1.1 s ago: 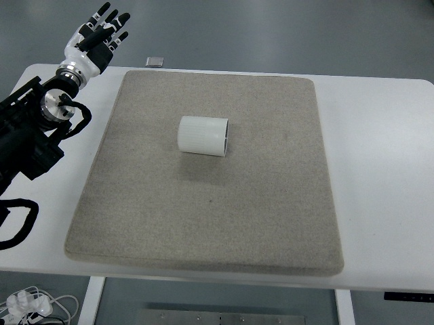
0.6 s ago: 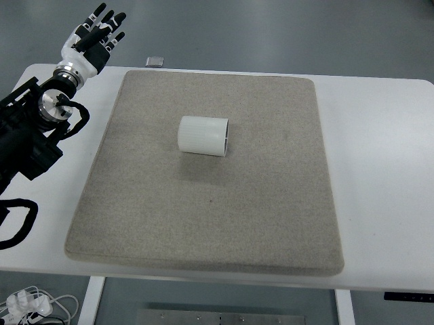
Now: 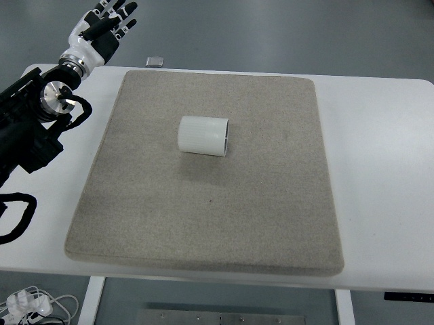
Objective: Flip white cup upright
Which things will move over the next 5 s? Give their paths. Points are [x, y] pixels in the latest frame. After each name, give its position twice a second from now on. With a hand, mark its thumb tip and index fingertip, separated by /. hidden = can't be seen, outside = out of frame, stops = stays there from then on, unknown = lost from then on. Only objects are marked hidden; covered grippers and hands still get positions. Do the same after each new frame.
white mug: [203, 136] [203, 136] [203, 136] [203, 136] [203, 136] [203, 136] [203, 136] [206, 128] [216, 107] [224, 80] [207, 61]
black and white robot hand: [136, 4]/[115, 0] [168, 29]/[159, 1] [178, 77]/[189, 36] [185, 120]/[213, 73] [185, 145]/[220, 104] [200, 151]/[233, 113] [201, 154]/[233, 117] [206, 147]/[235, 110] [217, 125]/[241, 83] [224, 96]/[238, 47] [206, 73]/[208, 22]

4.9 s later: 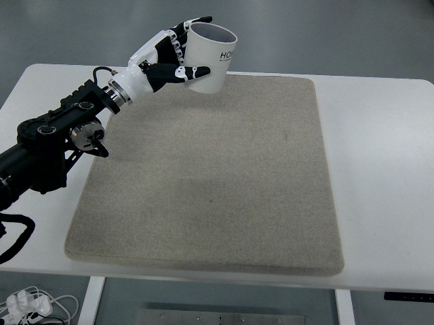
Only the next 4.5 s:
white mug: [210, 58] [193, 75] [201, 99] [208, 114] [211, 117] [216, 115] [209, 128] stops
black and white robot hand: [209, 70]/[212, 18] [194, 84]/[193, 39] [202, 110]/[204, 64] [210, 126]/[212, 82] [214, 128]/[215, 84] [217, 128]/[217, 80] [215, 119]/[215, 69] [204, 83]/[200, 29] [157, 24]/[141, 4] [131, 23]/[113, 8]

